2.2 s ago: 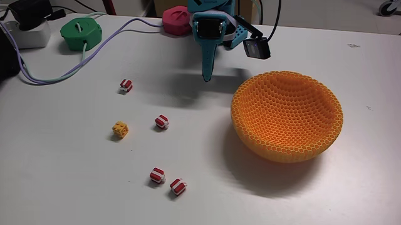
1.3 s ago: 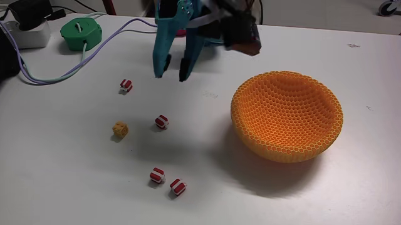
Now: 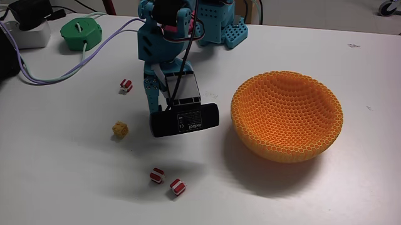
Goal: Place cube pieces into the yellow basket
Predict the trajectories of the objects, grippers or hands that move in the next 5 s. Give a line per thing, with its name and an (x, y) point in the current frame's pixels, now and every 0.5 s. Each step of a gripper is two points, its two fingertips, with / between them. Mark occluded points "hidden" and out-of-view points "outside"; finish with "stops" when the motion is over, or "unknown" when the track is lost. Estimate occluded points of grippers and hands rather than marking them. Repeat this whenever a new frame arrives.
red and white striped cube: hidden hidden (245, 103) (275, 128) (282, 128) (282, 128) (282, 128) (284, 128) stops
red and white striped cube: (157, 176) (157, 176) (157, 176) (157, 176) (157, 176) hidden hidden hidden hidden (279, 121) (279, 121)
teal robot gripper: (155, 126)/(172, 123) (193, 105)/(207, 102) (235, 96)/(255, 90) (211, 114)/(246, 108) (147, 135)/(185, 133) (149, 155)/(177, 153) (150, 176)/(169, 173) (166, 158)/(193, 154) (182, 140)/(216, 134) (193, 130)/(232, 123) (185, 152)/(215, 146)

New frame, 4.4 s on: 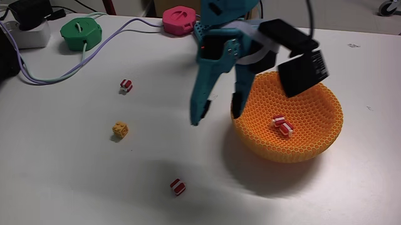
red and white striped cube: (179, 187) hidden hidden hidden (246, 112) (291, 99) (288, 122) stops
yellow cube: (120, 129) (120, 129) (120, 129) (120, 129) (120, 129) (120, 129) (120, 129) (120, 129) (120, 129) (120, 131) (201, 112)
teal robot gripper: (194, 126)/(235, 119) (187, 147)/(219, 141) (179, 169)/(202, 164) (171, 191)/(186, 187) (237, 119)/(255, 115) (238, 91)/(269, 88) (140, 90)/(192, 94) (116, 111)/(155, 114) (107, 121)/(134, 130) (111, 129)/(128, 133) (193, 114)/(209, 115)

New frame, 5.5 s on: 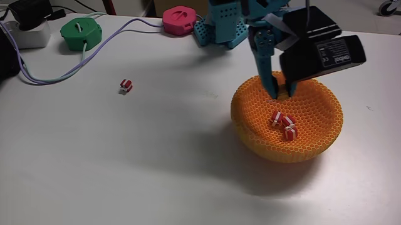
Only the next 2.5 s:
yellow cube: (283, 93) (276, 122) (275, 128) stops
teal robot gripper: (275, 99)/(291, 97) (193, 77)/(245, 84) (116, 69)/(157, 86) (107, 70)/(132, 85) (111, 77)/(131, 86) (118, 85)/(133, 89)

